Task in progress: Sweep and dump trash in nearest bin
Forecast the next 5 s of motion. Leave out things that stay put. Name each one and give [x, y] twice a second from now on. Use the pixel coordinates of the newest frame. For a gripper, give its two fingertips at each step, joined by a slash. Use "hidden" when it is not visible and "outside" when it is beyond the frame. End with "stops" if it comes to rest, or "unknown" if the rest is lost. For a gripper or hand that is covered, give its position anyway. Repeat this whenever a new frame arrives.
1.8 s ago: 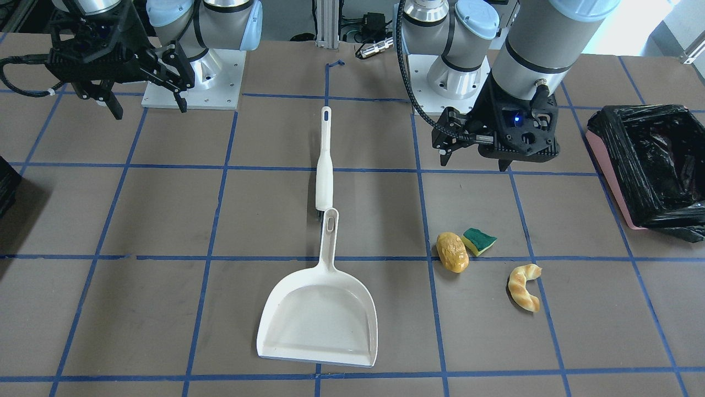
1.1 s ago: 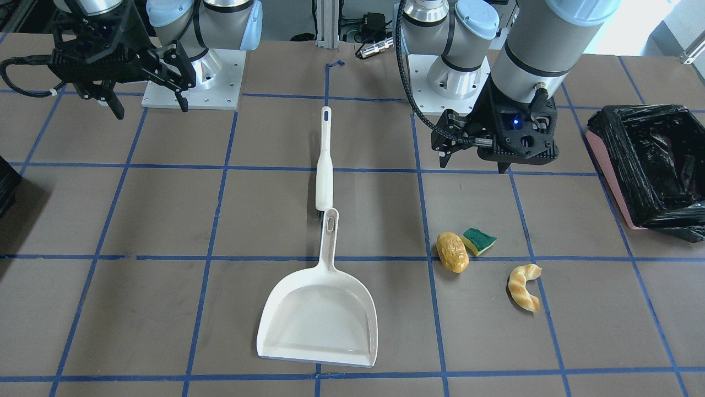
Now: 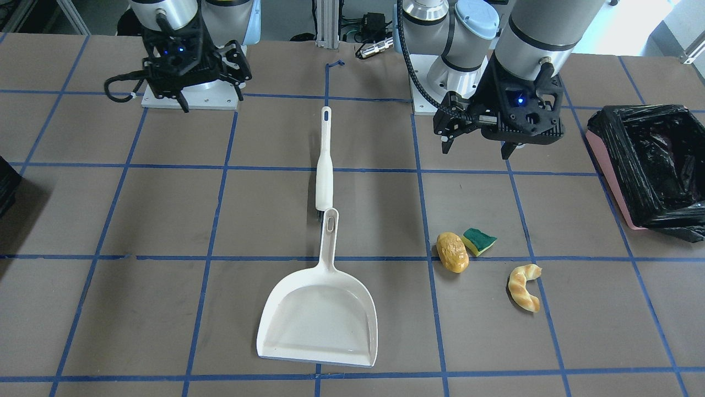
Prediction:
white hand brush: [324, 165] [324, 165] [324, 165] [324, 165] [324, 165] hidden hidden hidden [323, 167] [325, 172] [328, 181]
white dustpan: [319, 308] [319, 308] [319, 308] [319, 308] [319, 308] [319, 308] [325, 311] [338, 318] [351, 324] [428, 308] [532, 282]
robot's left gripper: [499, 156]/[445, 151] [501, 145]/[447, 140] [494, 165]/[441, 159] [438, 210]/[387, 204] [375, 235]/[329, 228] [347, 238]/[306, 229] [340, 233]/[307, 226] [333, 226]/[318, 222] [361, 237]/[345, 233] [470, 243]/[452, 235] [601, 224]/[586, 212]
robot's right gripper: [238, 99]/[187, 109] [307, 108]/[266, 117] [333, 122]/[298, 128] [335, 128]/[302, 132] [336, 127]/[304, 129] [338, 126]/[308, 127] [333, 127]/[315, 127] [329, 128]/[319, 128] [327, 128]/[317, 128] [326, 129]/[316, 128] [340, 136]/[329, 134]

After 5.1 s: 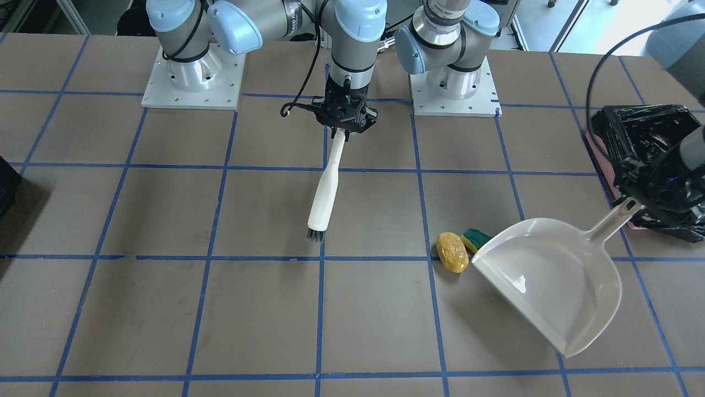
white hand brush: [328, 183] [364, 191] [400, 199] [426, 196] [444, 183] [454, 182] [459, 189] [463, 197] [475, 206] [496, 220] [512, 230]
white dustpan: [557, 276] [574, 270] [590, 264] [594, 263] [585, 267] [581, 269] stops
golden bread roll: [452, 251] [452, 251] [452, 251] [452, 251] [452, 251] [454, 254] [457, 258] [461, 262] [474, 272] [495, 288] [509, 299]
green and yellow sponge: [478, 240] [478, 240] [478, 240] [478, 240] [478, 240] [478, 240] [478, 240] [478, 240] [491, 246] [516, 257] [538, 264]
curved croissant: hidden hidden [523, 287] [523, 287] [522, 287] [522, 287] [522, 287] [522, 287] [525, 289] [530, 294] [534, 298]
robot's left gripper: [628, 218]/[613, 205] [686, 213]/[675, 199] [688, 242]/[680, 228] [679, 255]/[672, 241] [667, 267]/[661, 252] [663, 269]/[658, 255] stops
robot's right gripper: [345, 139]/[334, 137] [382, 151]/[371, 147] [422, 161]/[411, 157] [450, 164]/[441, 159] [472, 154]/[462, 148] [480, 152]/[471, 147] [480, 158]/[471, 153] [485, 165]/[475, 161] [489, 176]/[479, 172] [498, 179]/[487, 177] [504, 181]/[493, 184]

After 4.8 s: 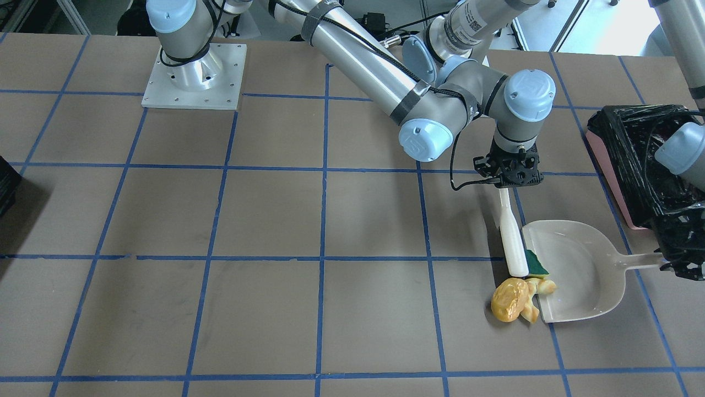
white hand brush: [510, 229] [517, 232] [524, 235] [493, 239] [477, 256] [475, 280] [478, 295] [506, 276] [534, 257] [537, 251] [529, 250]
golden bread roll: [509, 299] [509, 298] [509, 298] [509, 298] [509, 298] [509, 298] [514, 295] [539, 282] [565, 270] [568, 268] [561, 271]
green and yellow sponge: [533, 265] [547, 263] [561, 261] [563, 260] [562, 260] [561, 260] [561, 260] [569, 256] [577, 252] stops
curved croissant: [533, 298] [535, 300] [537, 302] [538, 301] [538, 301] [538, 301] [541, 301] [557, 300] [573, 299] [579, 295] [581, 289]
robot's right gripper: [503, 180]/[492, 181] [506, 182]/[496, 187] [507, 180]/[497, 184] [487, 178]/[475, 178] [462, 213]/[449, 213] [462, 240]/[450, 241] [469, 229]/[457, 230] [493, 207]/[481, 208] [524, 195]/[512, 197] [518, 195]/[508, 200] [505, 190]/[496, 196]

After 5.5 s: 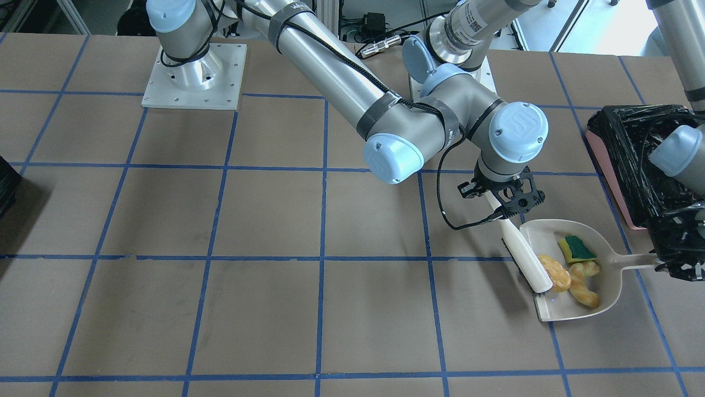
white hand brush: [521, 249] [515, 252] [505, 254] [420, 254] [376, 237] [351, 213] [327, 190] stops
white dustpan: [576, 269] [576, 268] [575, 267] [558, 264] [540, 262] [522, 260] [504, 258] [513, 260] [525, 262] [564, 240] [615, 208]
golden bread roll: [553, 273] [553, 273] [552, 273] [530, 271] [512, 270] [496, 270] [479, 270] [491, 272] [505, 273] [552, 253] [613, 224]
green and yellow sponge: [576, 248] [576, 248] [575, 247] [557, 244] [539, 241] [521, 238] [504, 234] [507, 231] [512, 227] [548, 206] [597, 178]
curved croissant: [583, 282] [583, 282] [582, 281] [562, 279] [544, 276] [528, 273] [513, 270] [526, 272] [542, 273] [582, 248] [633, 213]
robot's left gripper: [657, 270]/[652, 256] [657, 270]/[652, 256] [655, 267]/[650, 253] [637, 266]/[632, 251] [616, 262]/[611, 248] [599, 255]/[594, 241] [583, 248]/[577, 233] [573, 249]/[564, 233] [597, 234]/[585, 217] [647, 202]/[633, 185] [691, 162]/[677, 148]
robot's right gripper: [486, 189]/[476, 194] [484, 190]/[474, 195] [476, 196]/[464, 200] [416, 197]/[403, 198] [359, 164]/[348, 164] [336, 147]/[325, 145] [330, 140]/[320, 138] stops

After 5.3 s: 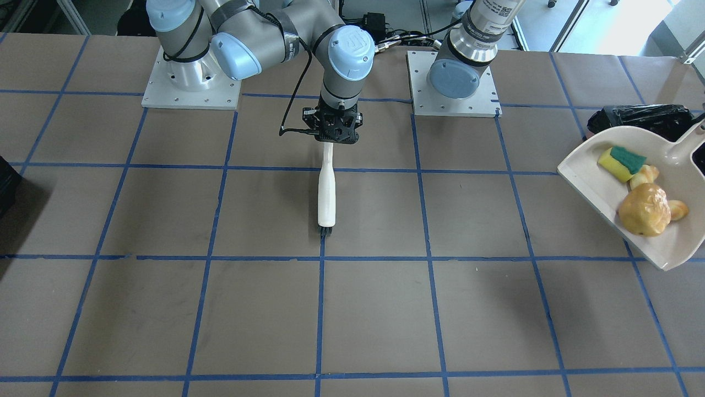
white dustpan: [641, 192] [659, 164] [677, 138] [690, 136] [682, 123] [673, 111] [670, 102] [675, 98] [676, 111] [663, 142] [598, 193]
golden bread roll: [644, 210] [666, 181] [687, 154] [698, 155] [673, 156] [647, 156] [633, 156] hidden hidden hidden hidden
green and yellow sponge: [622, 163] [644, 138] [665, 114] [679, 115] [668, 116] [655, 117] [649, 118] hidden hidden hidden hidden
curved croissant: [660, 194] [677, 163] [693, 134] [702, 131] [692, 131] [680, 130] [669, 140] [658, 162] [653, 172] stops
robot's left gripper: outside/[692, 126] outside outside outside outside outside outside outside outside outside outside/[699, 104]
robot's right gripper: [332, 137]/[322, 136] [336, 140]/[326, 139] [335, 143]/[325, 142] [333, 141]/[322, 140] [331, 139]/[321, 138] [330, 139]/[320, 139] [330, 140]/[320, 140] [331, 140]/[319, 140] [336, 140]/[314, 140] [338, 150]/[311, 151] [324, 149]/[287, 153]

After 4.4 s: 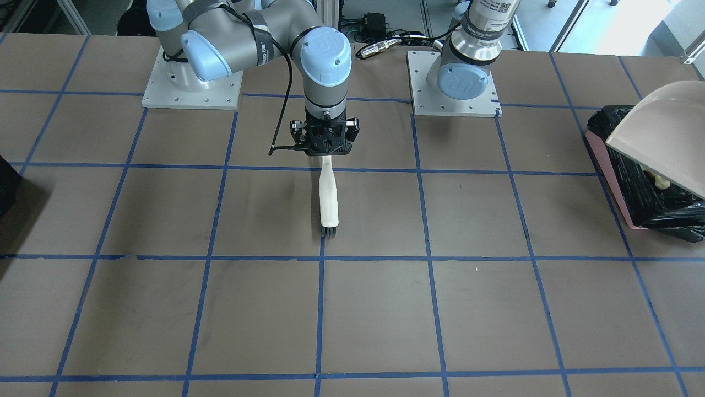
white dustpan: [673, 135] [607, 185] [541, 236] [475, 287] [419, 308] [363, 327] [338, 330] [324, 328] [310, 325] [318, 316] [323, 310]
robot's left gripper: outside outside [639, 152]/[620, 141] [530, 204]/[511, 195] [447, 228]/[429, 222] [393, 244]/[375, 239] [362, 256]/[344, 252] [339, 254]/[322, 250] [332, 249]/[315, 246] [336, 238]/[320, 236] [333, 231]/[317, 230]
robot's right gripper: [337, 148]/[311, 148] [331, 151]/[295, 154] [261, 141]/[212, 147] [216, 137]/[157, 144] stops

